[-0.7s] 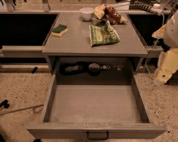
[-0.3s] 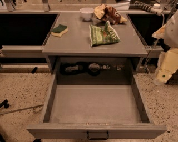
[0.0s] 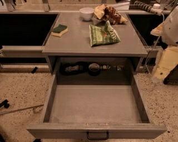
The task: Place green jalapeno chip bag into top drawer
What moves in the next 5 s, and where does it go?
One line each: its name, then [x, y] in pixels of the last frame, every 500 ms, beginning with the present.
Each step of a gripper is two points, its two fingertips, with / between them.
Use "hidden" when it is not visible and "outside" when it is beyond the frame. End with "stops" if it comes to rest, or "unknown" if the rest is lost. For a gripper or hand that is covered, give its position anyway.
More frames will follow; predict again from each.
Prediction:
green jalapeno chip bag: [103, 35] [103, 35] [103, 35] [103, 35] [103, 35] [103, 35] [103, 35] [103, 35] [104, 35] [106, 32] [110, 25]
robot gripper with yellow fingers: [155, 81]/[151, 33] [136, 58]/[133, 13] [125, 46]/[123, 7] [118, 41]/[117, 6] [111, 36]/[110, 6] [104, 39]/[104, 12] [101, 41]/[101, 17] [99, 44]/[100, 22] [99, 44]/[100, 29] [99, 39]/[100, 32] [101, 29]/[102, 23]

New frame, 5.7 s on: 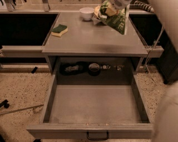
green jalapeno chip bag: [115, 16] [117, 19] [116, 23] [115, 44] [111, 60] [107, 70] [107, 74] [102, 89] [100, 95] [100, 95] [99, 96]
robot gripper with yellow fingers: [105, 15]/[105, 12] [106, 17]/[107, 13] [105, 21]/[106, 17] [106, 41]/[106, 37] [103, 56]/[103, 53] [100, 66]/[100, 63] [100, 71]/[100, 67] [96, 85]/[97, 81] [95, 90]/[95, 87] [95, 90]/[95, 87] [93, 92]/[96, 85]

